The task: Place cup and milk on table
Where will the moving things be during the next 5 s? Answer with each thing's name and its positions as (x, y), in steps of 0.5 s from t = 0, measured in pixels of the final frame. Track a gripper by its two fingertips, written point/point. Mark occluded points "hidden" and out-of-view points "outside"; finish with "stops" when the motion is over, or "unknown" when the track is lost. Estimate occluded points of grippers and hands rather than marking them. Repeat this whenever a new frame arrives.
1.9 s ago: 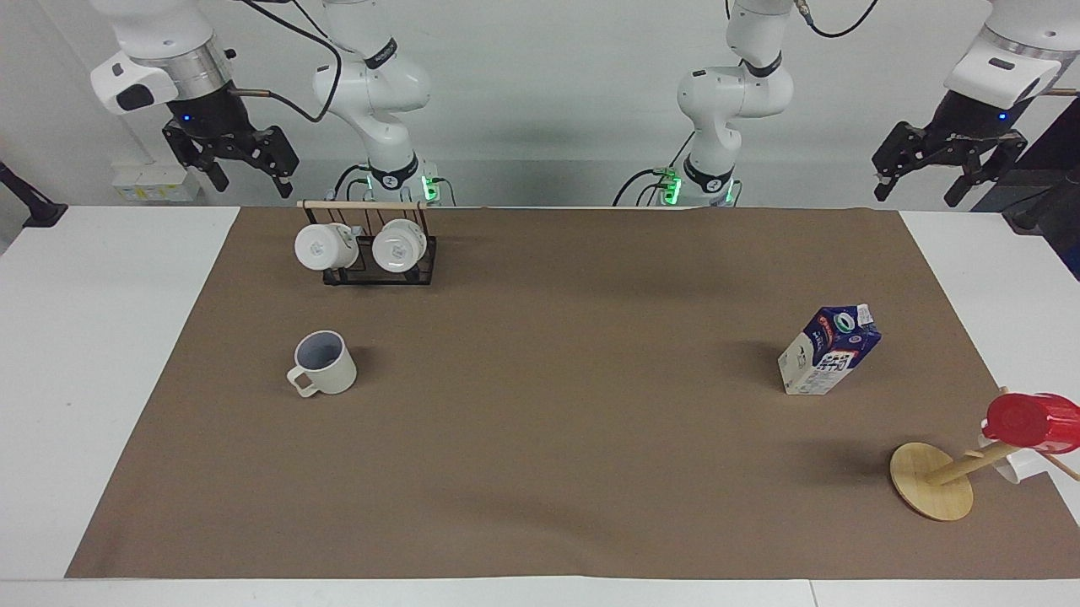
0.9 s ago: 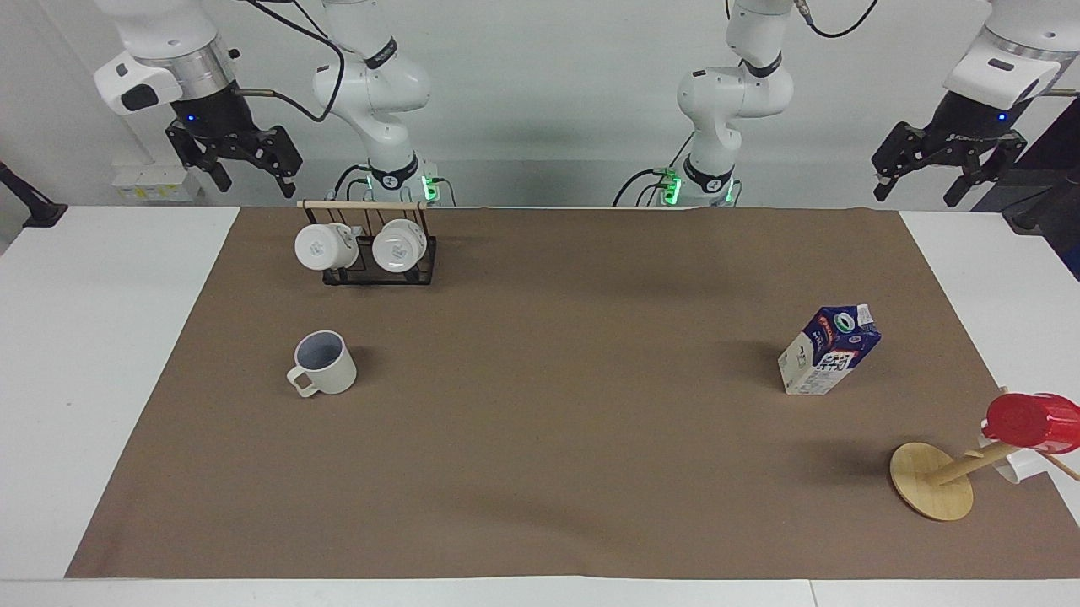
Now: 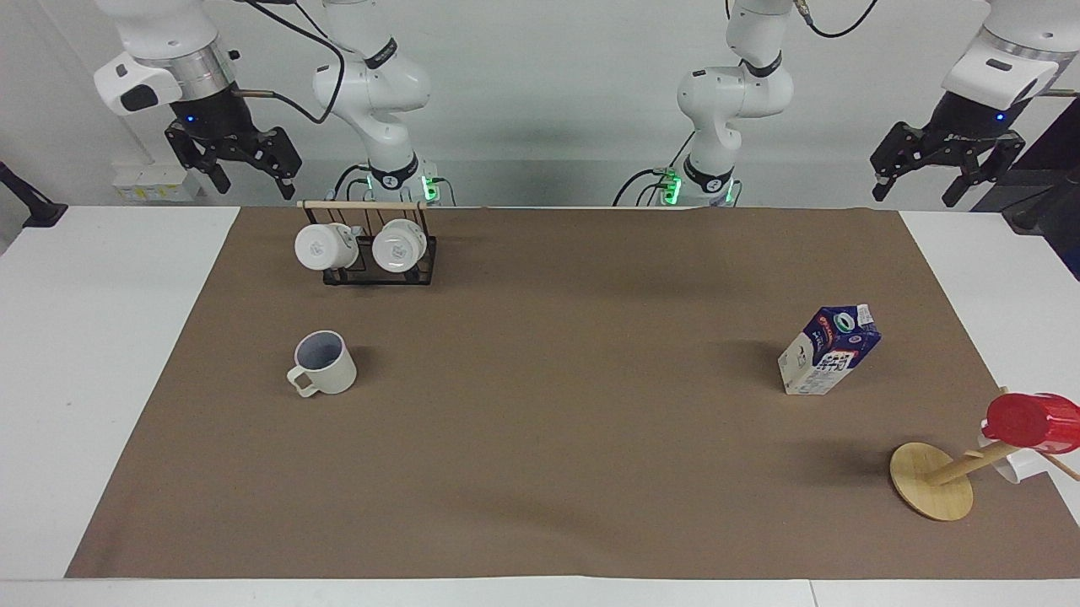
white mug with blue interior: (324, 363) (324, 363) (324, 363) (324, 363) (324, 363) (324, 363) (326, 363) (349, 366) (418, 345) (466, 340) (517, 344)
robot's right gripper: (226, 191)/(286, 196) (229, 200)/(289, 205) (289, 300)/(345, 302) (311, 344)/(363, 343) (320, 351)/(369, 348) (326, 356)/(369, 352) (346, 360)/(348, 360) (369, 358)/(371, 358) (440, 339)/(442, 339) (512, 335)/(514, 335) (543, 342)/(545, 342)

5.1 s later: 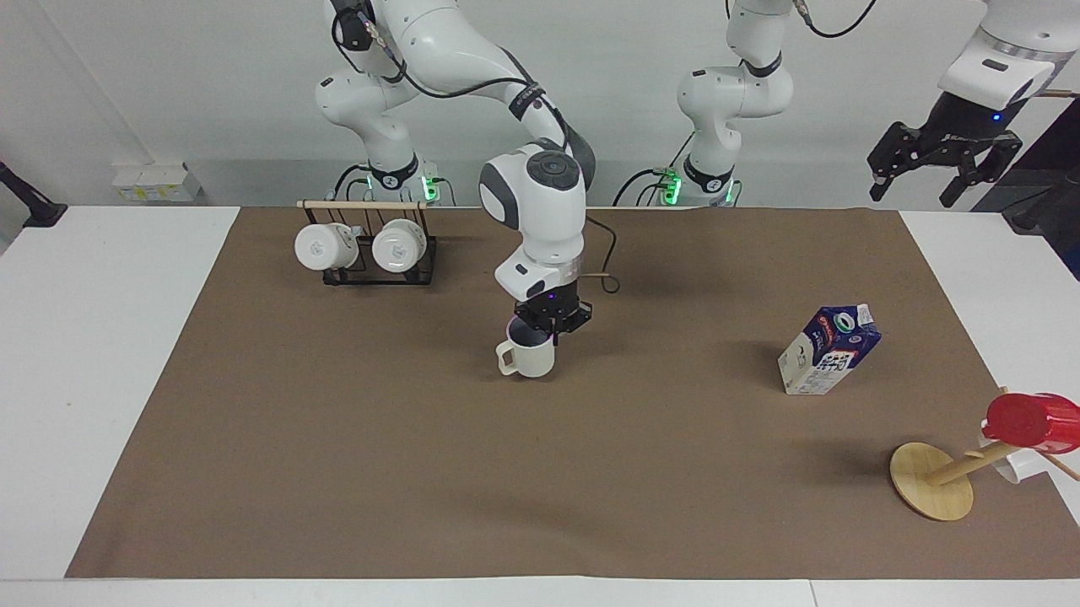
white mug with blue interior: (528, 346) (543, 347) stops
robot's left gripper: (880, 197)/(946, 201) (881, 197)/(946, 201) (881, 197)/(946, 201) (881, 197)/(946, 201) (881, 197)/(946, 201) (880, 199)/(945, 204) (869, 232)/(932, 236) (854, 273)/(913, 278) (851, 296)/(910, 299) (855, 308)/(913, 311) (857, 326)/(913, 328)
robot's right gripper: (551, 342)/(553, 342) (565, 341)/(567, 341) (564, 342)/(571, 342) (540, 338)/(585, 337) (472, 297)/(526, 302) (379, 261)/(434, 267) (268, 252)/(324, 260) (239, 234)/(297, 242) (211, 192)/(271, 202) (199, 155)/(257, 166) (218, 174)/(276, 184)

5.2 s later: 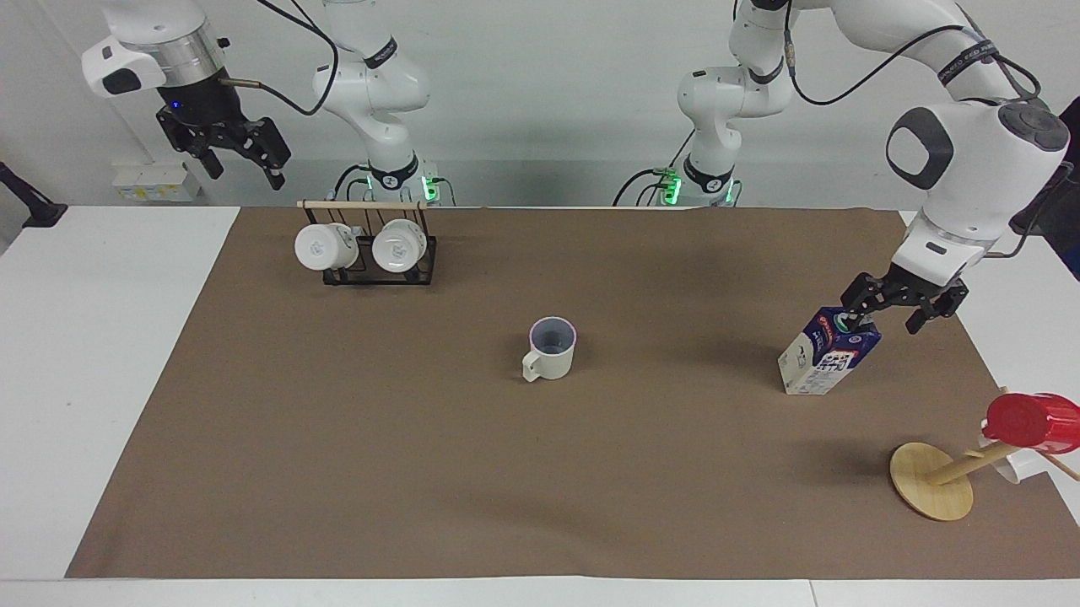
blue and white milk carton: (829, 349) (829, 349) (829, 349) (829, 351) (787, 348) (714, 338) (647, 332) (629, 342) stops
robot's left gripper: (852, 328)/(909, 330) (829, 334)/(884, 338) (826, 334)/(880, 337) (831, 337)/(862, 339) (790, 327)/(819, 329) (675, 310)/(704, 311) (626, 320)/(654, 320) (614, 320)/(652, 321) (611, 315)/(663, 316) (677, 263)/(733, 264) (805, 236)/(866, 239)

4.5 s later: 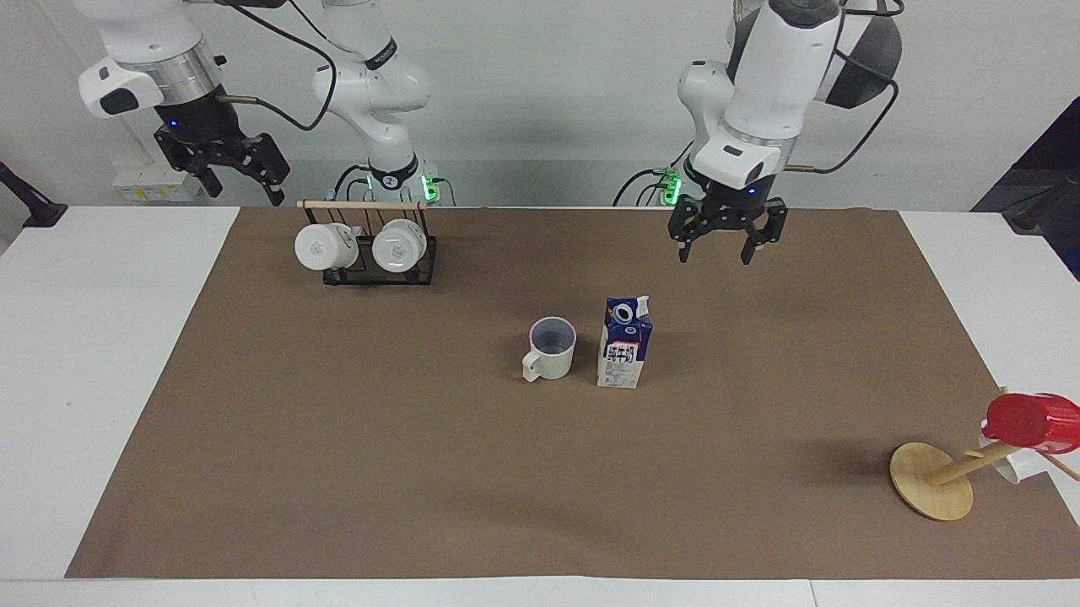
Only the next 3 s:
robot's left gripper: (684, 261)/(741, 262) (812, 232)/(874, 234) (851, 206)/(916, 207) stops

